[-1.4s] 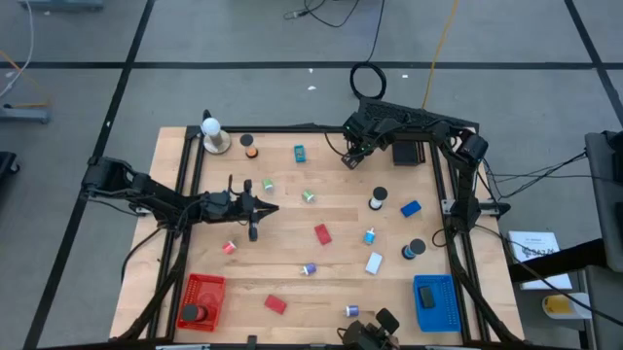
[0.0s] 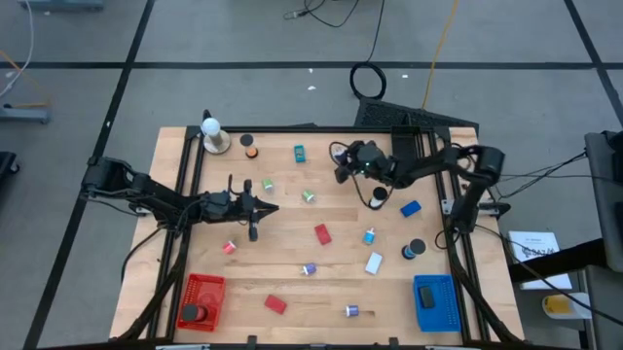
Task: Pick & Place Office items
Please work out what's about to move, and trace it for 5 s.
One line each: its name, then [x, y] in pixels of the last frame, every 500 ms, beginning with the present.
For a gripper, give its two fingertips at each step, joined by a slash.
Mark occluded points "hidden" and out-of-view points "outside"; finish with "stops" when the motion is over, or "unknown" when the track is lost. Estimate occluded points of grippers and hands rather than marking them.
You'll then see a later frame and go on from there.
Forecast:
purple thread spool: [340, 153] [322, 177] [316, 183] hidden hidden hidden hidden [305, 161] [302, 175] [302, 175] hidden
robot's left gripper: [279, 207]/[279, 209] [289, 187]/[291, 191] [308, 180]/[317, 192] [314, 178]/[320, 186] [314, 179]/[318, 185] [302, 172]/[307, 178] [292, 173]/[297, 179] [297, 172]/[303, 179] [291, 166]/[296, 175] [281, 186]/[281, 187] [276, 187]/[276, 189]
robot's right gripper: [334, 156]/[339, 152] [315, 181]/[318, 173] [311, 186]/[314, 179] [311, 189]/[313, 181] [311, 189]/[314, 179] [314, 182]/[319, 171] [314, 180]/[319, 170] [314, 181]/[319, 170] [316, 179]/[321, 170] [319, 173]/[322, 169] [304, 176]/[312, 164]

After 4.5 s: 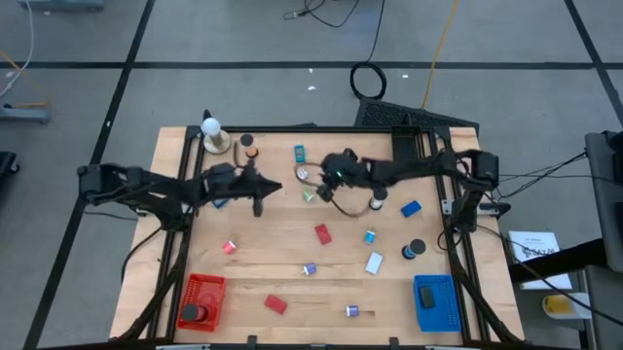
robot's right gripper: [319, 173]/[322, 169] [304, 176]/[312, 164] [299, 174]/[308, 161] [299, 175]/[307, 164] [303, 176]/[310, 166] [305, 171]/[310, 165] [314, 161]/[319, 155] [373, 144]/[381, 140] [400, 135]/[408, 133] [394, 136]/[402, 134] [393, 136]/[401, 134]

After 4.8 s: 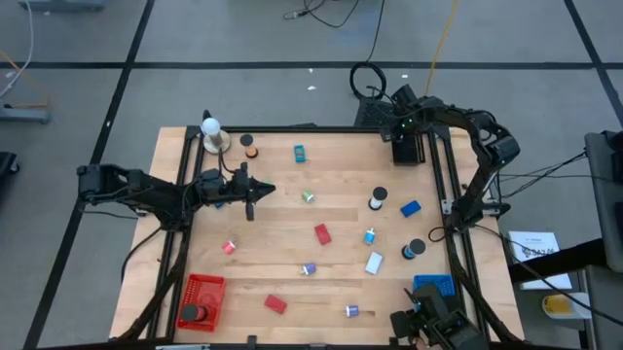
robot's left gripper: [276, 187]/[276, 189] [276, 187]/[276, 189] [276, 187]/[276, 189] [276, 188]/[276, 190] [278, 197]/[278, 199] [278, 202]/[278, 204] [282, 209]/[282, 211] [282, 232]/[282, 234] [290, 239]/[290, 242] [307, 252]/[307, 267] [306, 253]/[307, 273]
robot's right gripper: [393, 136]/[400, 134] [392, 137]/[401, 135] [394, 134]/[404, 132] [399, 127]/[408, 124] [384, 153]/[384, 152] [387, 170]/[387, 170] [356, 194]/[356, 194] [351, 204]/[351, 204] stops

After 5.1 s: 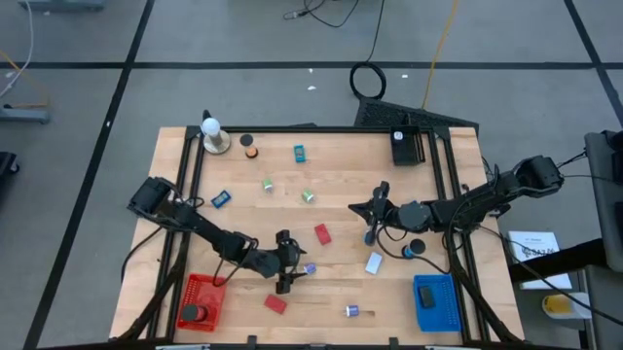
robot's left gripper: [307, 252]/[308, 273] [310, 246]/[309, 253] [290, 223]/[290, 225] stops
robot's right gripper: [348, 206]/[348, 206] [346, 204]/[346, 204] [315, 198]/[320, 191] [305, 199]/[314, 187] [305, 200]/[312, 191] [306, 201]/[313, 192] [317, 194]/[321, 188] [355, 186]/[358, 179] [364, 191]/[368, 185] [366, 193]/[370, 186] [367, 196]/[371, 189]

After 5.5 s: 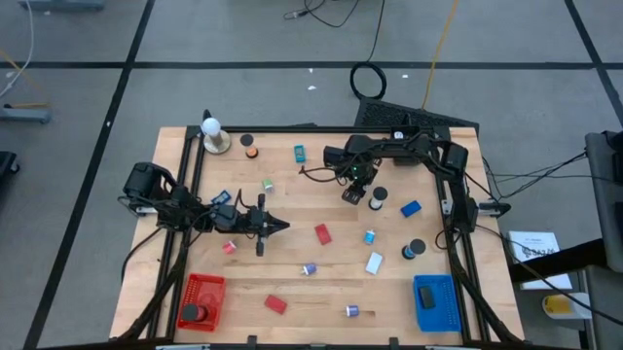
green thread spool: hidden hidden [366, 193] [368, 194] hidden hidden hidden hidden [324, 207] stops
robot's right gripper: [364, 194]/[370, 184] [362, 195]/[370, 180] [356, 189]/[364, 174] [363, 196]/[371, 183] [362, 195]/[366, 188] [325, 202]/[325, 195] [319, 211]/[319, 203] [321, 207]/[324, 190] [327, 212]/[329, 197] [325, 209]/[327, 201] [325, 205]/[327, 198]

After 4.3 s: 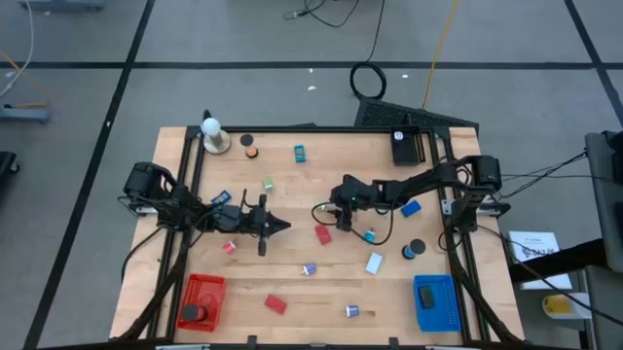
robot's right gripper: [326, 211]/[328, 200] [325, 207]/[326, 202] [322, 209]/[325, 196] [319, 211]/[321, 200] [325, 206]/[326, 199] [364, 186]/[367, 179] [368, 188]/[371, 181] [371, 192]/[375, 185] [369, 187]/[375, 175] [360, 185]/[368, 172] [362, 189]/[369, 176]

